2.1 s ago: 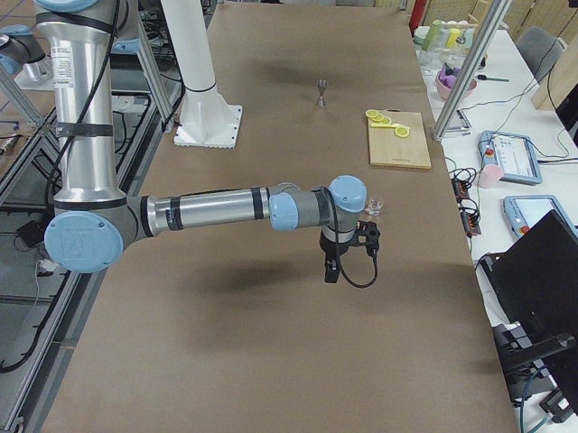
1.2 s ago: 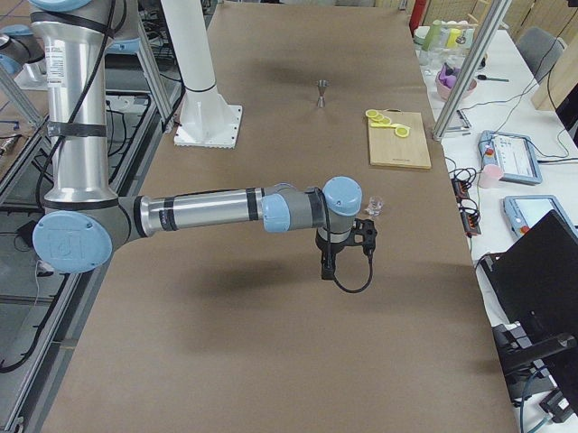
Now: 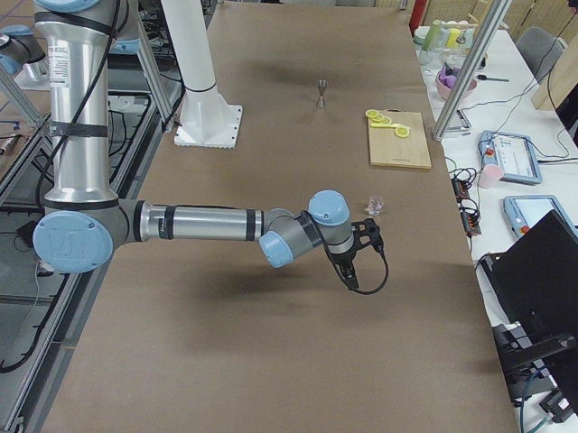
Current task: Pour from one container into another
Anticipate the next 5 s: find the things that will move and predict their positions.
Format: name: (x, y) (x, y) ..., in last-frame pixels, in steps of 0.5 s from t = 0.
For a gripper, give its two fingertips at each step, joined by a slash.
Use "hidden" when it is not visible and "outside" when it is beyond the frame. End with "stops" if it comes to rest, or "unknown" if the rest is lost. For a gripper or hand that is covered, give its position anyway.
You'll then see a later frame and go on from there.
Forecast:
robot's left gripper: outside outside outside outside (348, 0)/(337, 6) (344, 26)/(332, 32) (327, 39)/(315, 44) (318, 44)/(309, 49) (311, 47)/(304, 52) (311, 53)/(304, 59) (314, 64)/(306, 71)
robot's right gripper: (343, 258)/(352, 285) (353, 258)/(366, 283) (356, 262)/(370, 286) (364, 232)/(374, 256) (357, 215)/(362, 240) (349, 218)/(354, 243) (346, 221)/(350, 246) (338, 227)/(343, 252) (336, 229)/(339, 254) (330, 238)/(338, 262) (320, 256)/(334, 275)

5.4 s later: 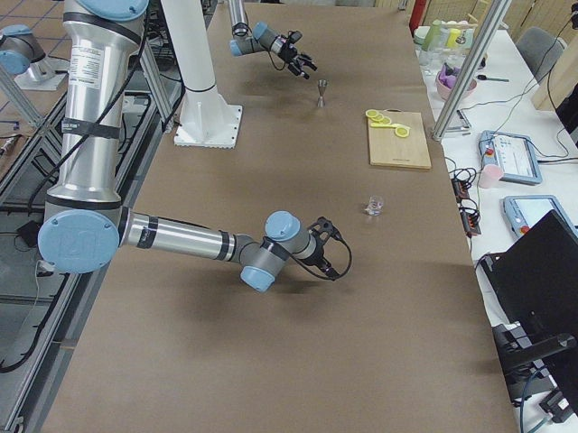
robot's left gripper: (316, 71)/(309, 79) (318, 77)/(311, 85) (319, 83)/(312, 92) (320, 86)/(313, 95) (321, 88)/(314, 97) (324, 90)/(317, 99) (326, 90)/(320, 99) stops
robot's right gripper: (319, 259)/(336, 276) (333, 243)/(347, 265) (353, 229)/(362, 254) (360, 226)/(370, 250) (365, 219)/(378, 242) (368, 220)/(382, 242) (378, 220)/(395, 239) (377, 215)/(395, 232) (365, 218)/(383, 233) (365, 207)/(379, 225) (356, 202)/(367, 223)

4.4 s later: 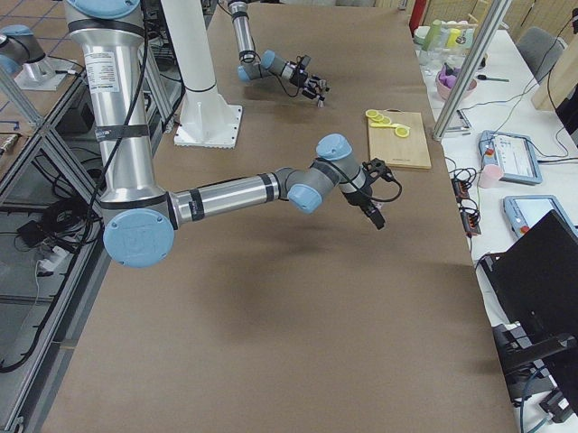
robot's right gripper: (366, 208)/(380, 225) (358, 201)/(369, 223) (352, 206)/(361, 230) (357, 208)/(363, 233) (358, 206)/(362, 232) (354, 204)/(363, 226) (351, 200)/(361, 220) (358, 196)/(368, 218) (360, 193)/(370, 214) (357, 199)/(367, 219) (361, 198)/(370, 219)

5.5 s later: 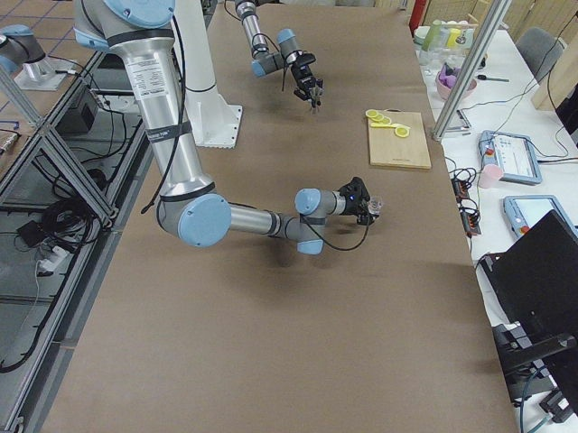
small clear glass cup: (375, 206) (375, 206) (375, 206) (376, 206) (379, 203) (381, 199) (377, 190) (371, 175) (363, 163) (354, 153) (344, 144)
robot's right gripper: (367, 196)/(377, 216) (370, 195)/(380, 215) (371, 197)/(380, 215) (374, 203)/(379, 213) (377, 200)/(382, 211) (380, 196)/(386, 207) (377, 191)/(383, 200) (370, 176)/(377, 184) (362, 155)/(367, 163) (351, 145)/(356, 151) (339, 137)/(345, 143)

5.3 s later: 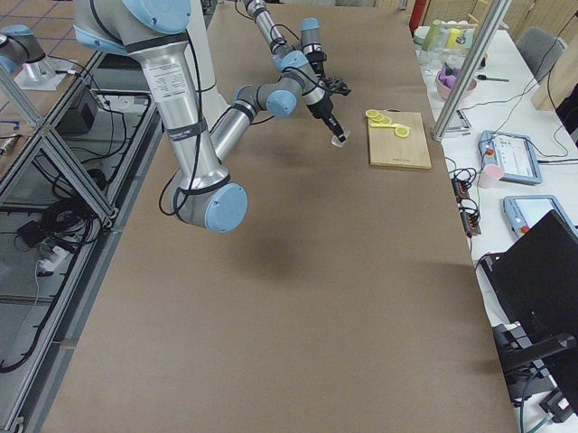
small clear glass cup: (340, 139) (333, 129) (327, 119) (321, 113) (316, 109) (313, 110) (311, 110) stops
steel jigger: hidden hidden (319, 97) (320, 98) (320, 100) (317, 103) (314, 106) (312, 108) stops
robot's left gripper: (321, 105)/(317, 106) (321, 106)/(316, 106) (321, 106)/(317, 106) (324, 106)/(320, 107) (324, 108)/(320, 109) (321, 110)/(317, 111) (313, 115)/(308, 115) (313, 116)/(309, 117) (314, 118)/(310, 119) stops
robot's right gripper: (338, 136)/(343, 142) (335, 126)/(339, 131) (326, 117)/(331, 121) (315, 114)/(321, 117) (314, 109)/(320, 110) (312, 110)/(319, 110) (310, 110)/(317, 110) (306, 113)/(313, 112) (305, 112)/(312, 111) stops

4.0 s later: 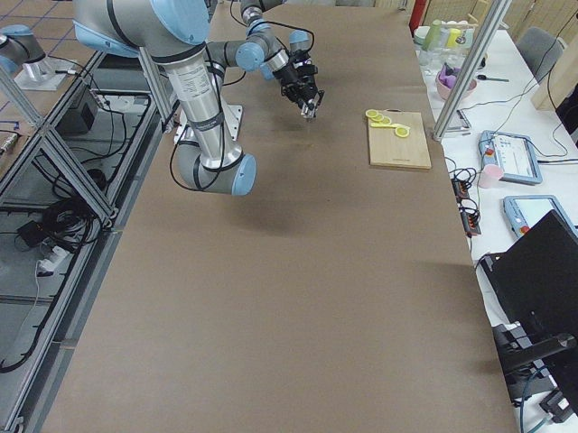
small clear glass cup: (308, 110) (308, 109) (309, 108) (309, 107) (310, 107) (311, 107) (319, 109) (328, 113) (343, 137) (354, 162) (360, 188)
steel jigger: (311, 110) (311, 111) (311, 111) (312, 112) (312, 111) (312, 111) (313, 110) (314, 109) hidden hidden (319, 70)
robot's left gripper: (314, 119)/(310, 119) (315, 120)/(311, 121) (316, 121)/(311, 122) (317, 121)/(312, 122) (316, 120)/(312, 121) (316, 120)/(312, 121) (317, 120)/(312, 121) (318, 117)/(314, 118) (322, 104)/(317, 105) (323, 91)/(318, 92) (322, 78)/(318, 79)
robot's right gripper: (305, 112)/(312, 111) (307, 108)/(314, 107) (307, 108)/(315, 107) (307, 109)/(314, 108) (307, 110)/(314, 109) (309, 108)/(317, 107) (315, 104)/(322, 104) (325, 112)/(331, 115) (341, 136)/(347, 141) (356, 162)/(362, 169) (359, 190)/(364, 199)

